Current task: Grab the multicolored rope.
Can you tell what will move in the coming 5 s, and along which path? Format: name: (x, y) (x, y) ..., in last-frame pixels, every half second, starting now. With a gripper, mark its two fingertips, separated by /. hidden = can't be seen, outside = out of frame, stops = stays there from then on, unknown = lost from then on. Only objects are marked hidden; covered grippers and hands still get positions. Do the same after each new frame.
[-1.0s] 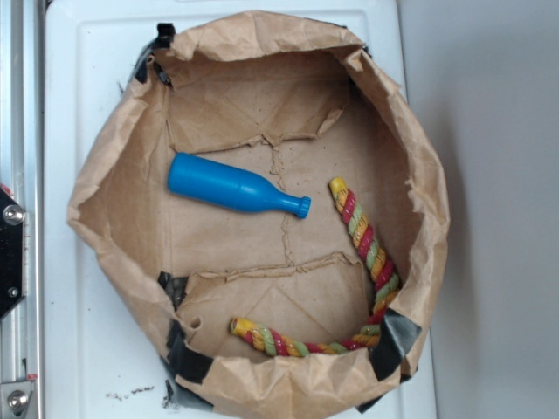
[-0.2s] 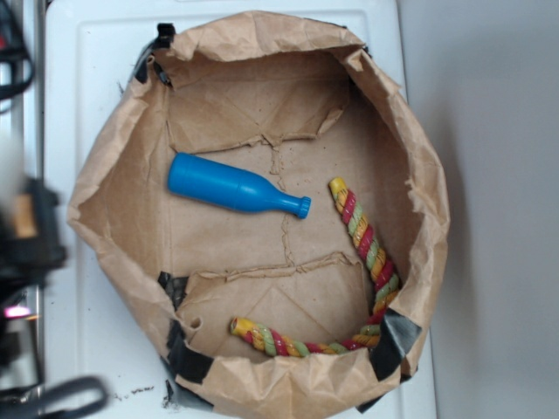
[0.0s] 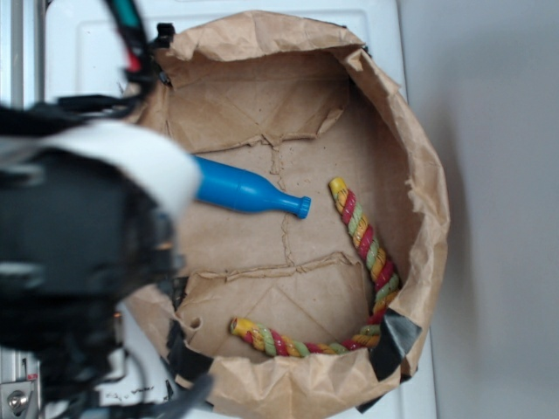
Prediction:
blue plastic bottle: (232, 186) (232, 186) (232, 186) (232, 186) (232, 186) (236, 179) (238, 169) stops
black robot gripper: (109, 205)/(109, 319) (231, 155)/(228, 261) (211, 163)/(218, 275) (167, 195)/(189, 310) (194, 208)/(208, 314) (243, 226)/(246, 323) (250, 255)/(252, 334) (253, 273)/(256, 345) (249, 281)/(252, 350) (272, 301)/(275, 355) (276, 325)/(274, 361)

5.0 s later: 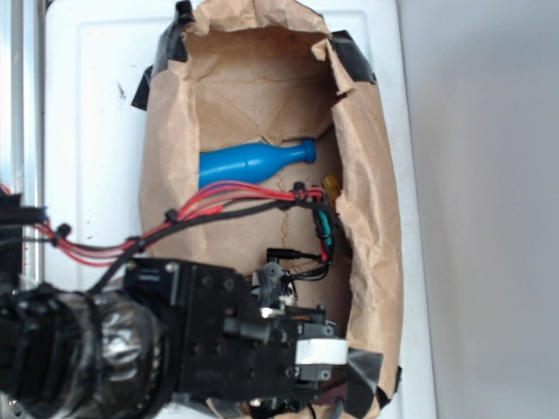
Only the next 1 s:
multicolored twisted rope: (335, 292) (332, 281) (334, 253)
black robot gripper: (276, 325)/(274, 361) (269, 314)/(269, 340) (274, 269)/(274, 295)

